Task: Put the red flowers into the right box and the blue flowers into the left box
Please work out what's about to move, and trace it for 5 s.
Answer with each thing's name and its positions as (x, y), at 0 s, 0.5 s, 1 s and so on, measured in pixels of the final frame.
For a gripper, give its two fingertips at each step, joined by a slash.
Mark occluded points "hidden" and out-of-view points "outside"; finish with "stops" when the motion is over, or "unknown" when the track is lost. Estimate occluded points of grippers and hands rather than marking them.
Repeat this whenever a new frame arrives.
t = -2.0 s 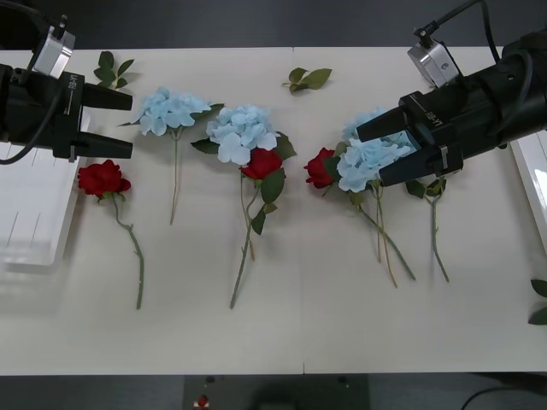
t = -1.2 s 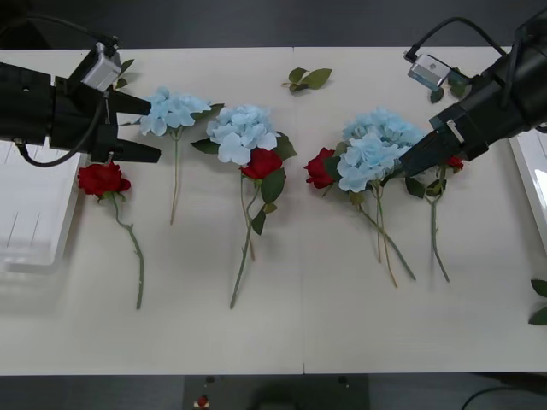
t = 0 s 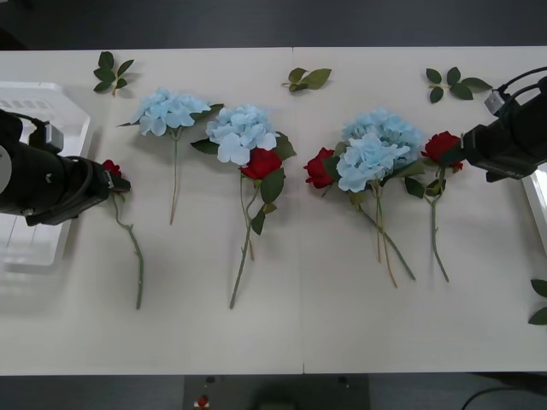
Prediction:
red rose with bare stem: (113, 214) (113, 214) (113, 214) (113, 214) (113, 214) (113, 214) (113, 214) (107, 197) (98, 170) (89, 143) (173, 130)
robot's left gripper: (123, 189)/(78, 212) (110, 194)/(67, 220) (118, 202)/(75, 225) (130, 204)/(88, 227) (136, 203)/(95, 225) (140, 206)/(101, 228) (130, 213)/(110, 224) (120, 218)/(120, 218) (105, 193)/(105, 193) (91, 151)/(90, 151) (176, 129)/(175, 129)
robot's right gripper: (444, 164)/(486, 177) (427, 172)/(468, 181) (430, 172)/(471, 183) (421, 180)/(461, 190) (419, 182)/(454, 191) (428, 184)/(450, 189) (432, 189)/(432, 189) (434, 185)/(435, 185) (514, 133)/(514, 133) outside outside

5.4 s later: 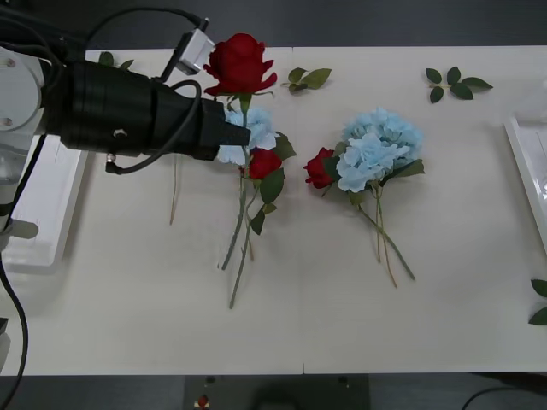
red rose with bare stem: (241, 120) (278, 107) (303, 91) (310, 89) (310, 91) (310, 91) (310, 91) (310, 91) (309, 91) (321, 91) (311, 97)
robot's left gripper: (246, 137)/(246, 137) (291, 136)/(291, 136) (310, 100)/(310, 100) (319, 108)/(319, 108) (318, 108)/(317, 108) (318, 108)/(317, 108) (318, 108)/(317, 107) (318, 108)/(317, 107) (318, 108)/(317, 107) (320, 106)/(316, 105) (336, 107)/(303, 104)
robot's right gripper: outside outside outside (499, 139)/(527, 129) (447, 166)/(447, 157) (402, 195)/(390, 184) (332, 209)/(326, 190) (251, 232)/(256, 211) (242, 210)/(245, 203) (244, 207)/(244, 206) (247, 199)/(247, 199)

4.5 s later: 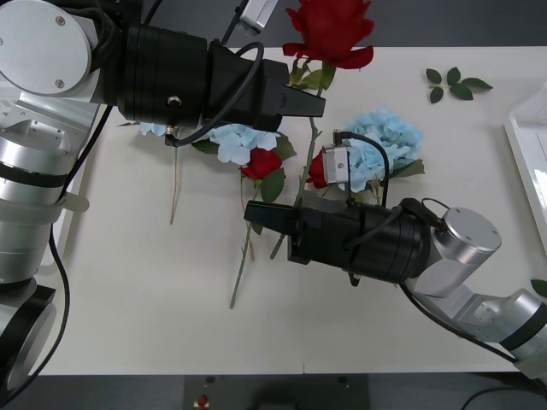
red rose with bare stem: (321, 91) (311, 97) (390, 97) (470, 96) hidden hidden hidden hidden (543, 149) stops
robot's left gripper: (320, 106)/(316, 105) (336, 107)/(303, 104) (328, 103)/(295, 100) (243, 115)/(214, 109) (178, 130)/(142, 129) (153, 138)/(110, 136) (170, 158)/(129, 151) (187, 162)/(146, 153) (197, 169)/(157, 161) (194, 176)/(154, 170) (190, 177)/(159, 174)
robot's right gripper: (244, 207)/(244, 206) (247, 199)/(247, 199) (300, 198)/(300, 197) (422, 175)/(422, 175) outside outside outside outside outside (518, 182)/outside (445, 175)/(480, 175)

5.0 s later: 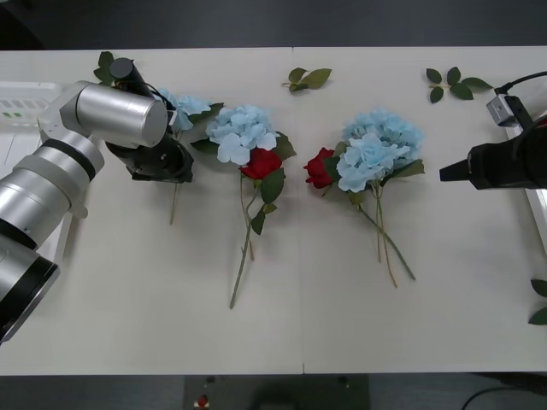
blue hydrangea: (173, 133) (179, 133) (179, 128) (168, 103) (158, 110) (164, 125) (170, 141) (174, 150) stops
blue hydrangea: (376, 188) (376, 188) (376, 188) (376, 188) (376, 188) (377, 184) (382, 167) (390, 141) (382, 102) (336, 72) (314, 68)
robot's left gripper: (190, 177)/(159, 174) (179, 174)/(178, 174) (177, 170)/(176, 170) (147, 129)/(147, 129) (133, 130)/(132, 130) (144, 129)/(121, 128) (165, 144)/(120, 138) (173, 178)/(131, 173) (188, 185)/(147, 177) (192, 195)/(152, 185) (184, 194)/(160, 188)
robot's right gripper: (445, 175)/(480, 175) (402, 192)/(441, 193) (377, 199)/(417, 194) (365, 205)/(405, 200) (360, 212)/(382, 209) (374, 212)/(375, 212) (367, 207)/(367, 207) (398, 174)/(398, 174) (378, 139)/(378, 139) (315, 107)/(315, 107) (287, 103)/(287, 103)

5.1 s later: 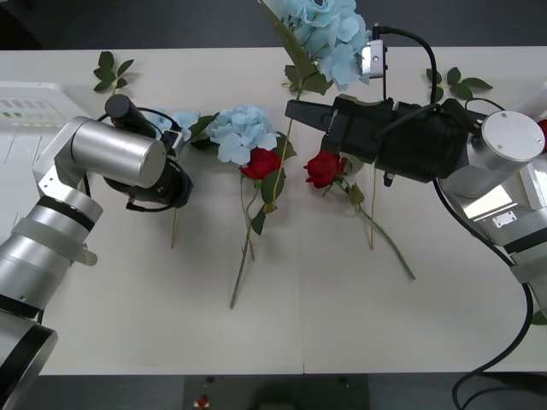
blue hydrangea: (174, 150) (179, 145) (110, 94) (28, 80) (7, 99) (14, 141) (16, 151) (16, 151) (16, 151) (16, 151) hidden
blue hydrangea: (311, 68) (312, 67) (308, 69) (305, 68) (304, 67) (303, 67) (303, 67) (303, 67) (302, 67) (299, 68) (297, 70)
robot's left gripper: (182, 195)/(165, 191) (173, 189)/(173, 189) (117, 142)/(117, 142) (7, 142)/(6, 142) outside outside (21, 151)/outside (85, 131)/(47, 112) (165, 153)/(152, 131) (244, 172)/(229, 149) (257, 176)/(243, 156)
robot's right gripper: (286, 105)/(287, 105) (288, 103)/(288, 103) (286, 104)/(286, 104) (278, 103)/(278, 103) (278, 103)/(278, 103) (278, 103)/(278, 103) (278, 103)/(278, 103) (278, 103)/(278, 103) (276, 102)/(276, 102) (272, 105)/(272, 105) (271, 104)/(271, 104)

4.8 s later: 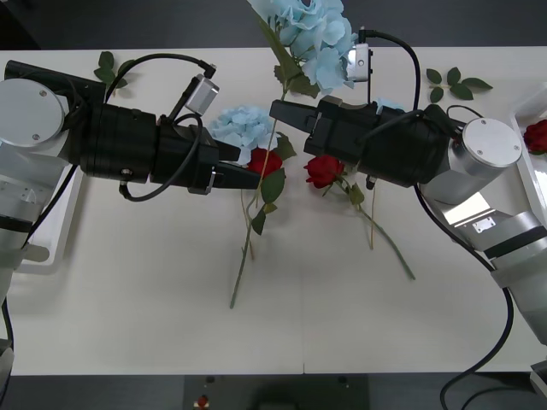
blue hydrangea: (297, 70) (297, 70) (296, 69) (291, 67) (283, 63) (274, 59) (217, 50) (97, 44) (28, 68) hidden (4, 132)
robot's left gripper: (257, 179)/(240, 155) (265, 172)/(256, 159) (273, 174)/(273, 173) (275, 173)/(275, 173) (274, 172)/(274, 172) (271, 171)/(271, 171) (195, 146)/(195, 146) (71, 132)/(71, 132) outside outside outside
robot's right gripper: (271, 104)/(271, 104) (271, 104)/(271, 104) (271, 104)/(271, 104) (271, 103)/(271, 103) (271, 102)/(271, 102) (266, 100)/(279, 96) (262, 108)/(279, 98) (322, 158)/(345, 146) (396, 155)/(431, 155) (390, 160)/(428, 165) (361, 162)/(398, 168)

